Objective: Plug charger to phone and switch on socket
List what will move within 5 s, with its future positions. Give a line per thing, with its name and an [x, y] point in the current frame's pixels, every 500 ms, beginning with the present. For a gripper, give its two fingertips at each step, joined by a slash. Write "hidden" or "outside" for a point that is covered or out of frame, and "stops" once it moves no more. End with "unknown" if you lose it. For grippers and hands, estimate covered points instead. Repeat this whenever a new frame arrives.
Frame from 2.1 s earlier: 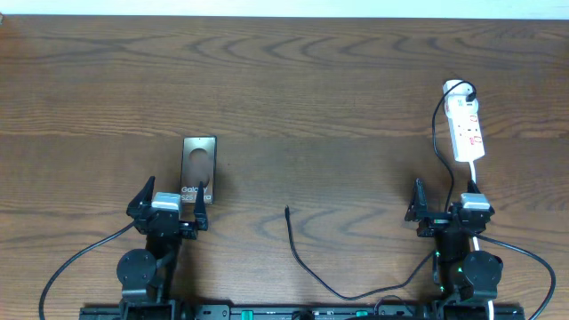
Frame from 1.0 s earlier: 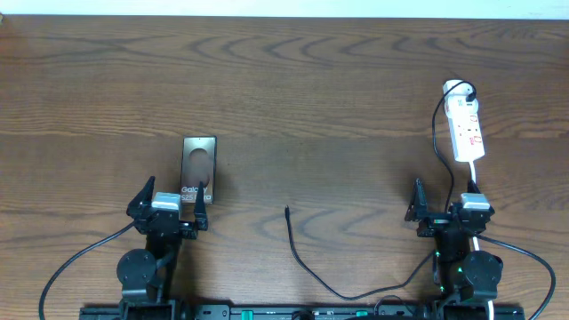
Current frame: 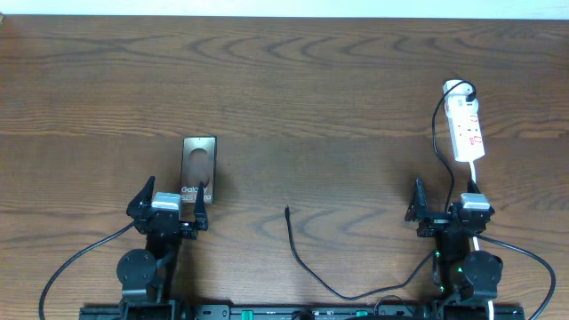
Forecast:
robot's left gripper: [157, 178]/[201, 184] [157, 178]/[201, 184] [156, 177]/[201, 183] [152, 166]/[198, 172] [154, 133]/[197, 138] [182, 146]/[205, 148] [174, 162]/[215, 162] [177, 170]/[217, 170] [177, 164]/[217, 165] [181, 167]/[219, 168] [176, 164]/[215, 166]

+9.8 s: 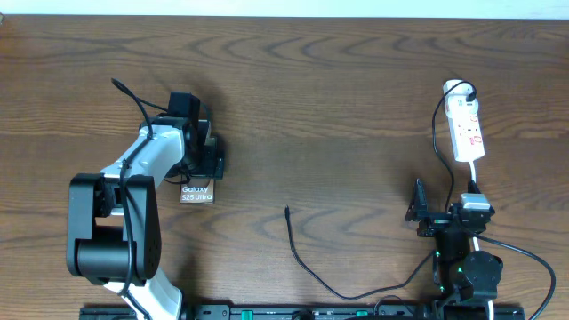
Galaxy smartphone: [199, 170] [199, 170] [199, 170] [199, 170] [201, 171] [221, 162] [247, 150] [260, 144] [269, 141] stops
robot's left gripper: [184, 171]/[218, 173] [184, 171]/[217, 173] [186, 171]/[216, 173] [186, 171]/[216, 173] [185, 171]/[215, 173] [199, 163]/[229, 163] [239, 154]/[262, 147] [256, 155]/[270, 130] [265, 155]/[271, 122] [270, 151]/[274, 116] [271, 152]/[275, 116]

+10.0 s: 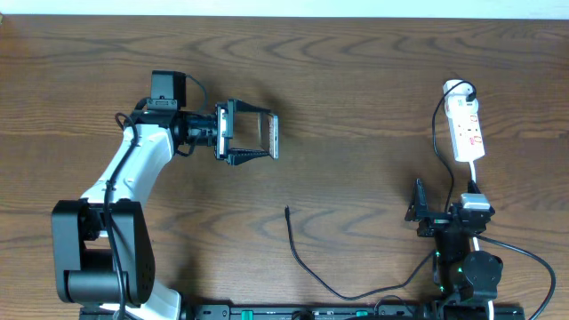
Galaxy smartphone: [269, 134] [262, 129] [256, 124] [250, 119] [262, 125] [274, 131] [282, 133] [290, 136] [315, 117] [313, 94] [282, 84]
robot's left gripper: [267, 149]/[269, 112] [251, 143]/[263, 117] [241, 140]/[257, 117] [245, 132]/[256, 104] [252, 137]/[261, 107] [268, 141]/[278, 111] [286, 147]/[297, 117] [286, 147]/[297, 116] [280, 137]/[294, 103] [266, 99]/[272, 67] [261, 81]/[264, 49]
robot's right gripper: [418, 180]/[467, 182] [418, 180]/[467, 182] [421, 176]/[471, 178] [381, 135]/[414, 124] [317, 116]/[328, 110] [281, 135]/[301, 134] [285, 135]/[293, 135] [292, 134]/[292, 134] [319, 119]/[319, 119] [319, 95]/[319, 95] [291, 87]/[291, 87]

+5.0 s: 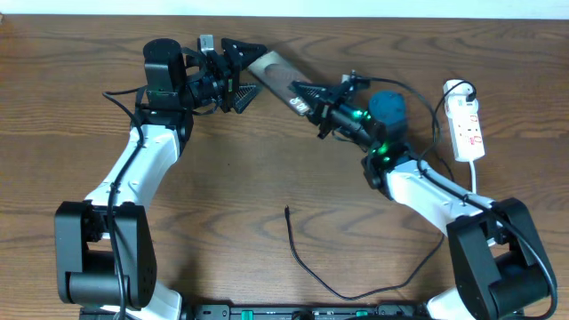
Galaxy smartphone: [282, 84] [268, 90] [266, 91] [269, 90] [228, 82] [182, 93] [180, 102] stops
robot's left gripper: [261, 81]/[264, 49] [257, 78]/[260, 45] [257, 63]/[257, 61] [256, 62]/[256, 60] [216, 55]/[216, 54] [173, 63]/[172, 61] [175, 67]/[175, 66] stops
robot's right gripper: [291, 87]/[291, 87] [271, 94]/[271, 95] [271, 93]/[271, 93] [275, 78]/[269, 105] [301, 64]/[293, 98] [282, 133]/[291, 152] [281, 191]/[314, 201] [278, 224]/[318, 224] [289, 220]/[318, 224] [280, 215]/[310, 219] [271, 221]/[299, 222]

